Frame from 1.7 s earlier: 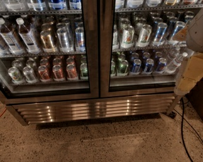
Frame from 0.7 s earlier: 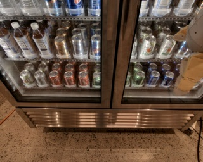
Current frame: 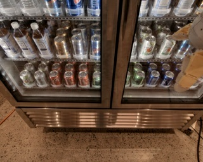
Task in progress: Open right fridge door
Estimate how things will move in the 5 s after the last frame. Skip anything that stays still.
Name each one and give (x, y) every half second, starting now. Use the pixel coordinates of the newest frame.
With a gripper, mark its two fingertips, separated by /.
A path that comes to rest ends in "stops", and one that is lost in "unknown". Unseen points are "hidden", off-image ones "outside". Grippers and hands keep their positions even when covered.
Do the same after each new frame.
robot gripper: (173, 37)/(176, 90) (169, 38)/(180, 87) (165, 39)/(184, 84) (156, 46)/(175, 85) (156, 42)/(167, 83) (157, 43)/(161, 83) (158, 44)/(155, 83) (151, 37)/(148, 76) (143, 31)/(140, 68) (141, 26)/(137, 64) (139, 22)/(134, 59)

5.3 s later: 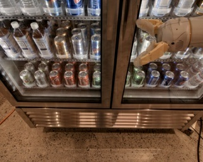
robot gripper: (137, 23)/(135, 65) (134, 21)/(133, 63) (129, 18)/(131, 61) (125, 16)/(131, 61) (125, 16)/(131, 61) (124, 16)/(132, 61) (124, 16)/(133, 60) (123, 16)/(133, 60) (123, 16)/(132, 59) (123, 16)/(131, 57) (123, 16)/(123, 48)

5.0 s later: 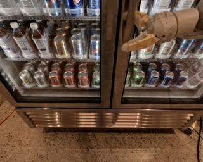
robot gripper: (123, 16)/(123, 48) (122, 16)/(121, 40) (122, 16)/(121, 35) (121, 21)/(121, 34) (119, 23)/(120, 32) (111, 18)/(111, 29) (106, 17)/(107, 28) (104, 19)/(105, 26) (101, 21)/(102, 25) (97, 21)/(98, 25) (93, 20)/(95, 24)

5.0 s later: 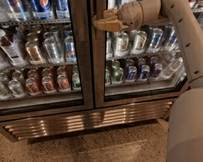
robot gripper: (93, 20)/(95, 24) (91, 20)/(92, 24) (87, 20)/(89, 24) (86, 19)/(93, 34) (86, 18)/(98, 45) (85, 18)/(101, 51) (84, 21)/(100, 52) (84, 21)/(96, 49) (84, 22)/(93, 43) (86, 23)/(90, 36) (87, 24)/(88, 28)

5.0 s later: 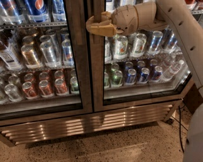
robot gripper: (87, 24)/(88, 28) (85, 24)/(86, 27) (82, 23)/(84, 26) (82, 23)/(83, 27) (82, 23)/(83, 27) (79, 22)/(80, 26) (74, 21)/(75, 25) (72, 20)/(73, 24) (66, 21)/(67, 24) (58, 22)/(59, 25) (54, 20)/(56, 22)

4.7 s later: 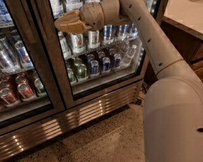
robot gripper: (55, 23)/(56, 26) (54, 18)/(55, 21) (53, 16)/(54, 19) (50, 13)/(52, 18) (48, 11)/(50, 16) (48, 10)/(49, 16) (48, 11)/(49, 16) (47, 10)/(49, 16) (47, 9)/(51, 22) (47, 8)/(53, 31) (47, 8)/(55, 40)

